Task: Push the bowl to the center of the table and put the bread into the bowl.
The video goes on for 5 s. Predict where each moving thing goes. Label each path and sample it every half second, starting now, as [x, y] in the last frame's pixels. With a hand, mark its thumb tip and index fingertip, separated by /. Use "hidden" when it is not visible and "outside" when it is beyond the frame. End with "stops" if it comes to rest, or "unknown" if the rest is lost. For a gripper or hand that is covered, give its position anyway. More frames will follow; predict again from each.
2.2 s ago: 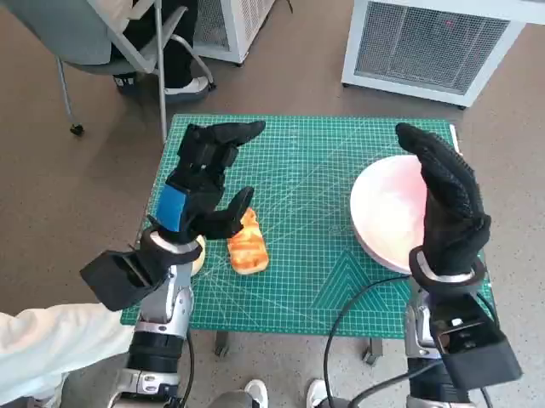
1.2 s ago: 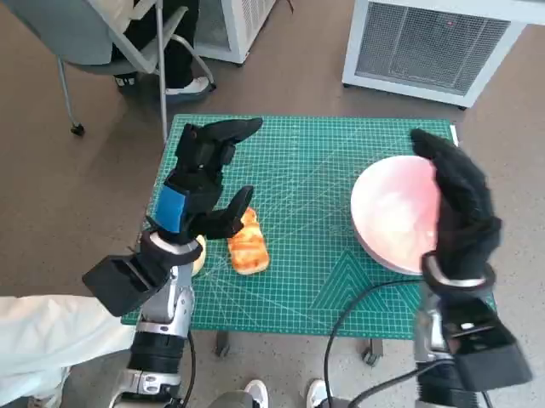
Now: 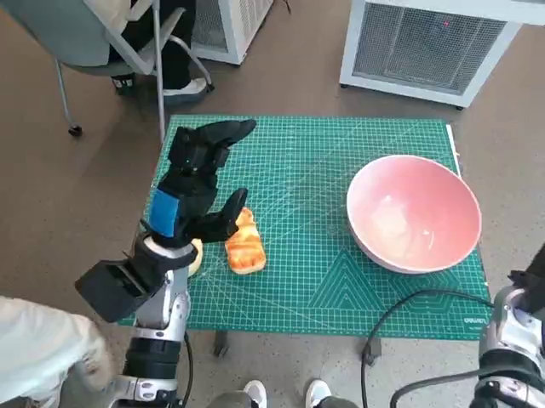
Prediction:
pink bowl: [416, 215] [416, 215] [416, 215] [407, 208] [379, 200] [355, 198] [340, 196] stops
left robot hand: [244, 190]/[254, 123] [240, 190]/[249, 123] [235, 190]/[243, 122] [230, 192]/[236, 123] [221, 193]/[222, 124] [214, 197]/[212, 128] [215, 203]/[213, 138] [219, 222]/[224, 164] [209, 241]/[246, 199] [217, 242]/[257, 211] [224, 242]/[268, 223]
right robot hand: outside [543, 200]/[535, 183] [536, 191]/[510, 179] [511, 176]/[476, 169] [481, 159]/[448, 154] [459, 144]/[424, 140] [446, 132]/[411, 130] [457, 118]/[418, 109] [490, 101]/[434, 64] [499, 140]/[426, 85] [507, 179]/[418, 105]

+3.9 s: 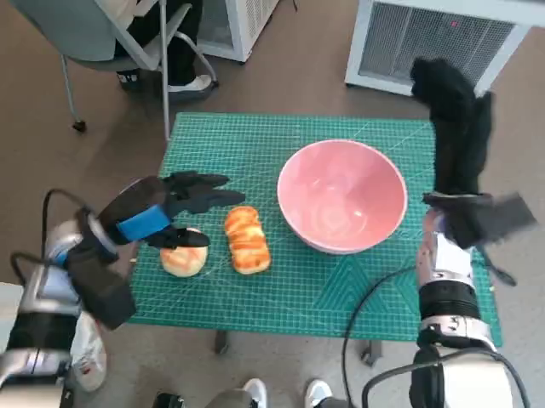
long ridged bread roll: [245, 241] [245, 241] [245, 241] [246, 241] [246, 242] [241, 243] [226, 240] [261, 208] [297, 176] [327, 164] [341, 180]
left robot hand: [208, 241]/[244, 197] [215, 242]/[254, 209] [222, 242]/[265, 220] [228, 244]/[274, 232] [227, 249]/[273, 241] [220, 245]/[265, 244] [207, 239]/[251, 237] [242, 213]/[287, 202] [277, 187]/[322, 166] [308, 177]/[352, 153] [322, 189]/[365, 172]
right robot hand: [489, 93]/[436, 60] [497, 132]/[428, 81] [505, 172]/[420, 101] [512, 204]/[414, 118] [515, 210]/[419, 122] [513, 212]/[417, 125] [512, 212]/[416, 124] [510, 212]/[415, 124] [509, 212]/[413, 124] [513, 216]/[416, 124] [523, 224]/[425, 127]

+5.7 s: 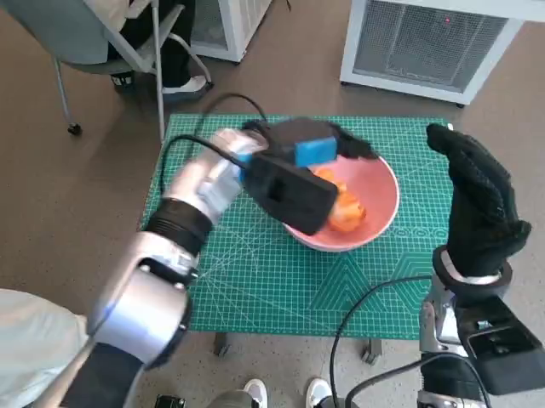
round bread bun: hidden [179, 254] [179, 254] [179, 254] [179, 254] [179, 254] [180, 250] [181, 242] [200, 208] [250, 142] [320, 145]
left robot hand: [315, 185]/[377, 156] [276, 173]/[333, 119] [209, 196]/[258, 142] [165, 236]/[209, 184] [169, 247]/[211, 197] [175, 269]/[217, 224] [175, 266]/[215, 231] [173, 258]/[212, 232] [189, 225]/[230, 198] [236, 164]/[278, 129] [310, 166]/[352, 137]
right robot hand: [527, 227]/[430, 127] [519, 230]/[422, 130] [522, 230]/[421, 129] [527, 230]/[422, 129] [520, 224]/[414, 128] [525, 225]/[416, 128] [526, 226]/[417, 129] [526, 226]/[418, 130] [523, 225]/[415, 130] [519, 224]/[410, 130] [512, 223]/[404, 130]

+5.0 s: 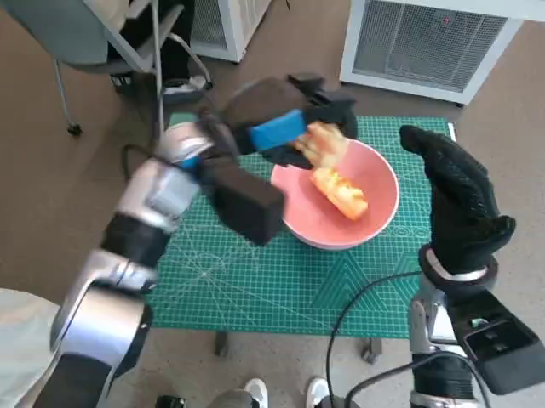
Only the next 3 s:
long ridged bread roll: [342, 192] [341, 193] [338, 195] [333, 200] stops
round bread bun: [320, 145] [322, 177] [319, 205] [314, 219] [322, 218] stops
left robot hand: [310, 166]/[352, 137] [312, 189]/[356, 169] [318, 198]/[364, 169] [326, 182]/[370, 118] [320, 157]/[335, 63] [292, 153]/[296, 54] [280, 148]/[291, 50]
right robot hand: [512, 223]/[404, 130] [519, 231]/[412, 134] [528, 235]/[421, 134] [538, 228]/[433, 125] [543, 208]/[443, 99] [543, 172]/[440, 63] [543, 148]/[431, 41]

